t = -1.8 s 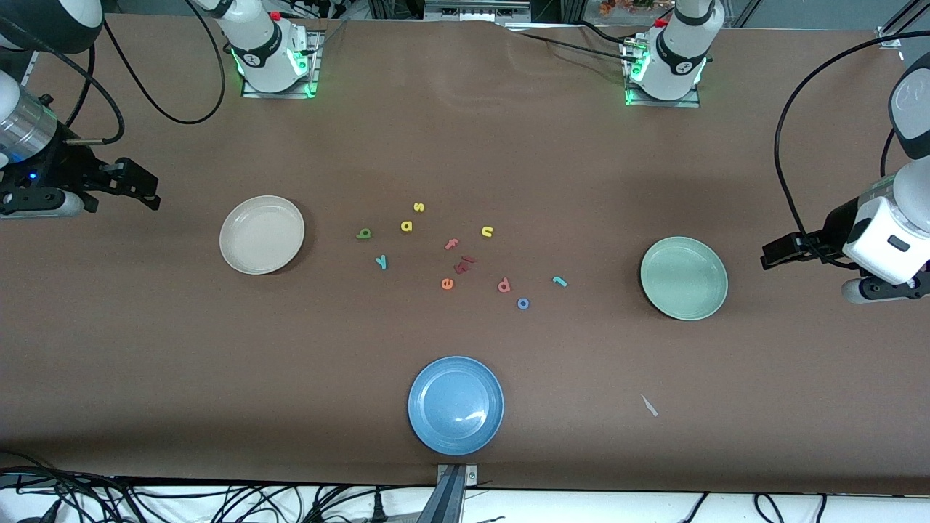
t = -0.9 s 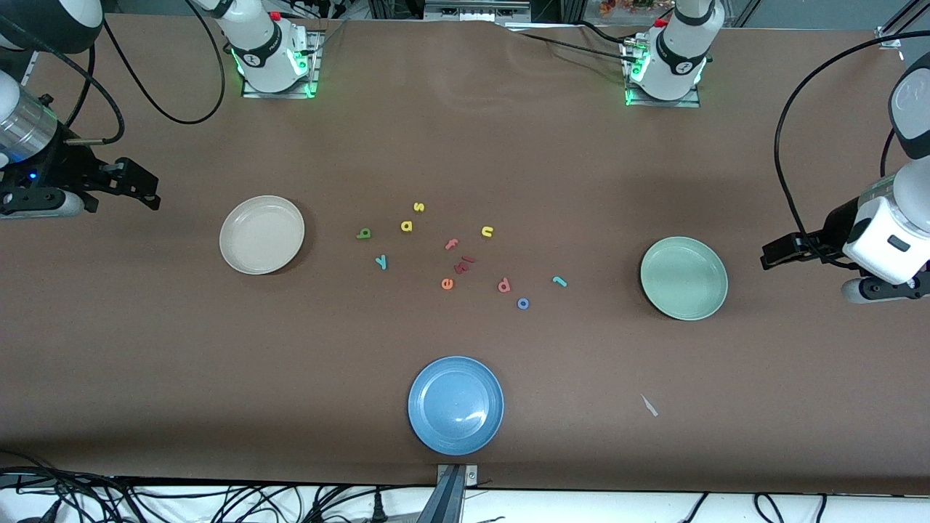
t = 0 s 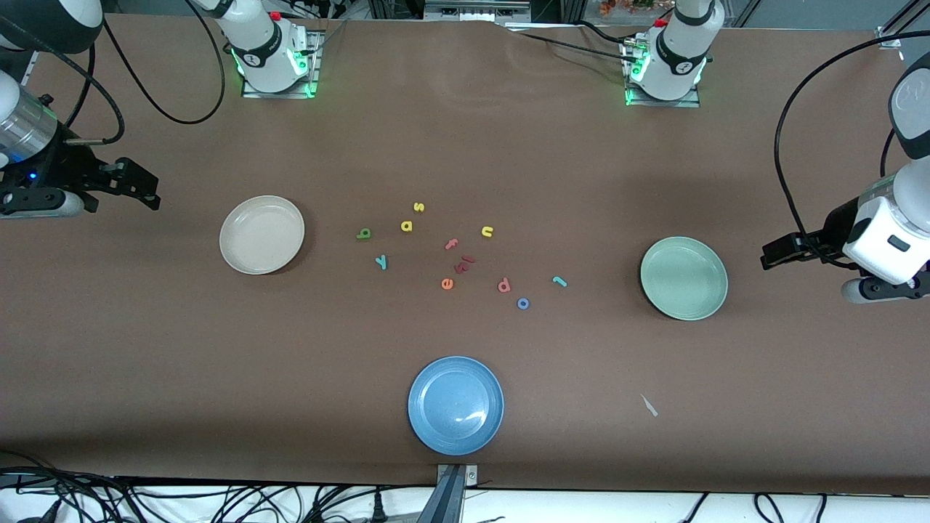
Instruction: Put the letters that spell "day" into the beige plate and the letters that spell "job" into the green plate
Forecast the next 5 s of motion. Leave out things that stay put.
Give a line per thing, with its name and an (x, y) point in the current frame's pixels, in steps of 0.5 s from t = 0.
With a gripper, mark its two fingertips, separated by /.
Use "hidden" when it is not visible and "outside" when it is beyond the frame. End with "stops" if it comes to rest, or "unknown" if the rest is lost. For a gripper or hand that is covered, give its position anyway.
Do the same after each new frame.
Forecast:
robot's left gripper: (764, 263)/(817, 257) (764, 263)/(817, 257) (764, 263)/(817, 257) (764, 263)/(817, 257) (764, 263)/(817, 257) (764, 263)/(817, 257) (766, 263)/(819, 257) (766, 265)/(819, 259) (759, 268)/(811, 262) (736, 265)/(786, 258) (681, 283)/(719, 263)
robot's right gripper: (101, 208)/(157, 206) (101, 208)/(157, 206) (101, 208)/(157, 206) (101, 208)/(157, 206) (101, 208)/(157, 206) (101, 208)/(157, 206) (101, 208)/(157, 206) (101, 208)/(157, 206) (102, 208)/(158, 206) (149, 219)/(202, 214) (237, 232)/(284, 229)

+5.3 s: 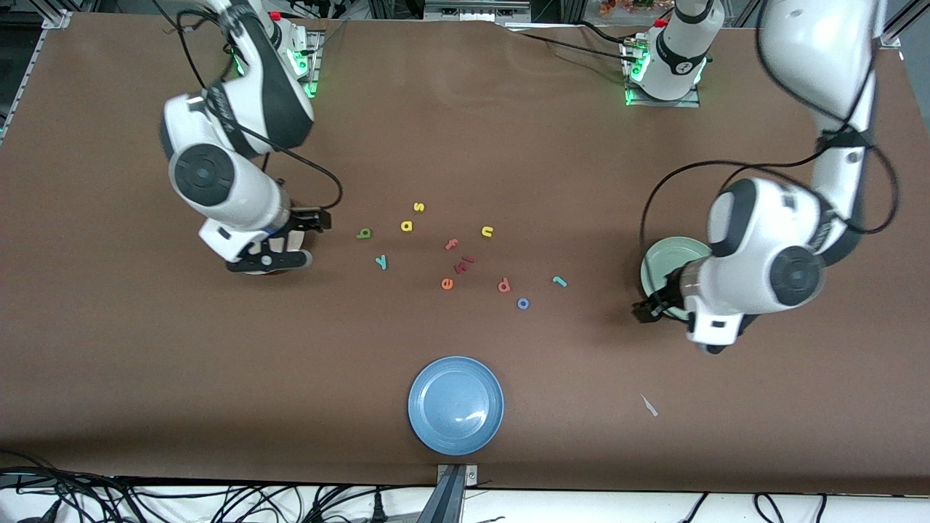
teal letter y: (381, 261) (381, 261) (381, 261) (381, 261) (381, 261) hidden hidden hidden (270, 235) hidden (270, 235)
teal letter j: (559, 280) (559, 280) (559, 280) (559, 280) (559, 280) (559, 280) hidden (664, 266) (708, 267) (704, 273) (698, 273)
robot's left gripper: (634, 308)/(663, 282) (587, 327)/(608, 295) (553, 297)/(571, 267) (553, 286)/(565, 266) (553, 288)/(563, 270) (555, 284)/(558, 278) (571, 277)/(574, 274) (674, 265)/(678, 262) (711, 267)/(715, 265) (702, 274)/(710, 268) (686, 289)/(717, 271)
robot's right gripper: (274, 232)/(319, 229) (333, 253)/(373, 256) (362, 258)/(388, 260) (369, 259)/(392, 260) (376, 261)/(386, 262) (337, 266)/(347, 266) (278, 242)/(289, 241) (259, 230)/(269, 229) (252, 233)/(278, 230) (285, 230)/(322, 235) (333, 221)/(359, 240)

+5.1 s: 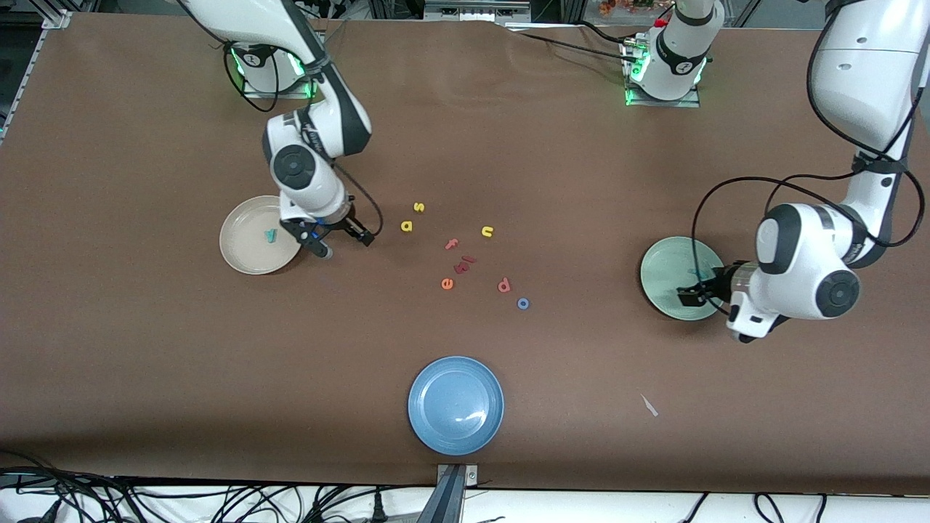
blue letter o: (523, 304) (523, 304) hidden hidden hidden hidden hidden hidden hidden (674, 278) (677, 278)
robot's left gripper: (680, 291)/(712, 272) (599, 300)/(632, 279) (537, 313)/(567, 292) (507, 305)/(537, 287) (510, 303)/(539, 286) (513, 307)/(537, 292) (520, 303)/(529, 298) (544, 303)/(553, 297) (648, 290)/(658, 284) (677, 278)/(686, 273) (667, 282)/(691, 269)
robot's right gripper: (339, 220)/(364, 240) (359, 222)/(375, 241) (361, 228)/(371, 239) (361, 232)/(368, 240) (294, 237)/(305, 243) (248, 227)/(259, 231) (240, 222)/(263, 231) (259, 216)/(296, 226) (315, 219)/(353, 216) (374, 219)/(408, 219) (396, 224)/(414, 225)

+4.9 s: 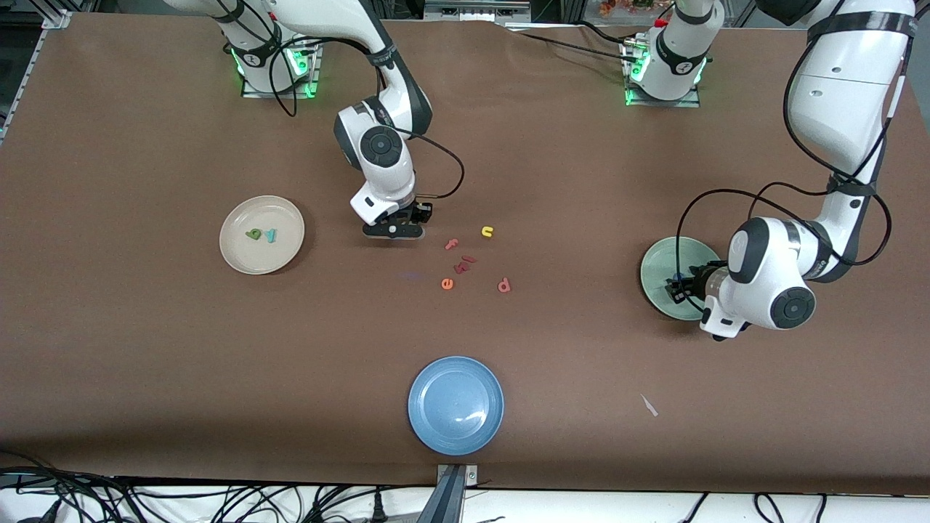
red letter b: (504, 285) (504, 285) (504, 285) hidden hidden hidden hidden (610, 278) (642, 268) (668, 260) (666, 261)
robot's left gripper: (669, 281)/(688, 270) (625, 281)/(660, 263) (526, 276)/(563, 263) (496, 290)/(531, 279) (492, 296)/(520, 287) (492, 291)/(513, 285) (501, 286)/(510, 284) (562, 292)/(572, 287) (648, 272)/(658, 268) (659, 261)/(669, 258) (668, 272)/(693, 263)
robot's right gripper: (395, 223)/(415, 224) (400, 226)/(411, 227) (387, 234)/(398, 234) (307, 238)/(319, 237) (276, 229)/(288, 229) (278, 226)/(300, 227) (270, 237)/(311, 237) (261, 252)/(305, 247) (167, 225)/(219, 219) (154, 211)/(208, 203) (120, 194)/(175, 189)

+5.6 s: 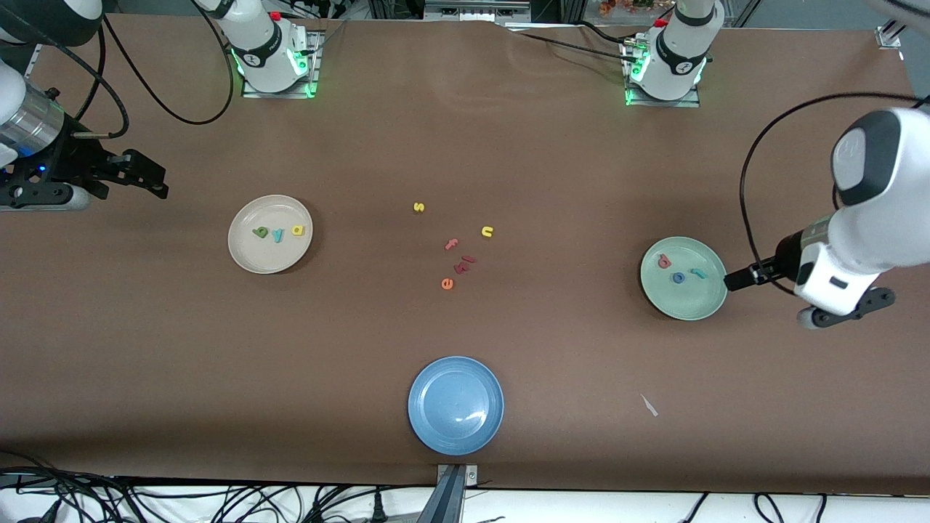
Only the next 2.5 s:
robot's left gripper: (726, 284)/(770, 269) (730, 273)/(777, 260) (755, 272)/(805, 257) (756, 261)/(806, 246) (763, 262)/(812, 246) (769, 262)/(818, 245)

